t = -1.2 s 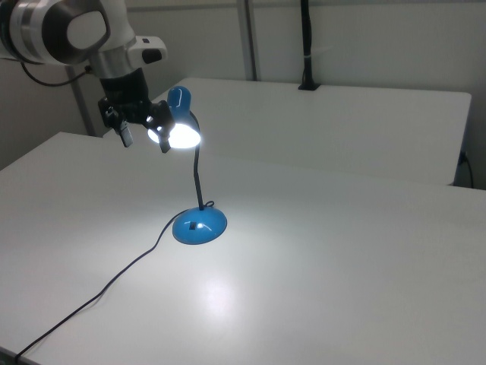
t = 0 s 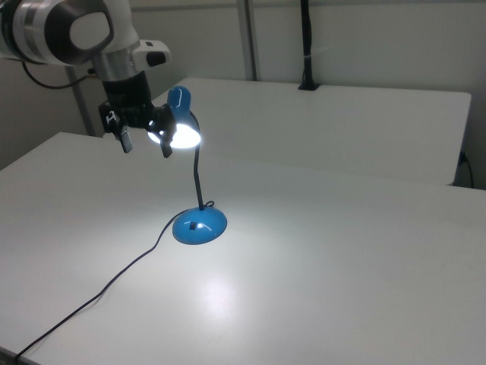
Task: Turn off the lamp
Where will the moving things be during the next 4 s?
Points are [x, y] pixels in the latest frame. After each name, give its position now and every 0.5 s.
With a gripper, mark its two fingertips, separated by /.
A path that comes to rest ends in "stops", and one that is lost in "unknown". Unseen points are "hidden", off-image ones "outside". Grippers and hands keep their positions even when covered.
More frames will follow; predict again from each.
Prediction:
gripper: [168, 155]/[132, 151] [173, 183]/[130, 183] [192, 211]/[177, 211] [198, 227]/[198, 227] [196, 226]/[196, 226] [193, 226]/[193, 226] [193, 227]/[193, 226] [187, 245]/[187, 245] [161, 215]/[151, 214]

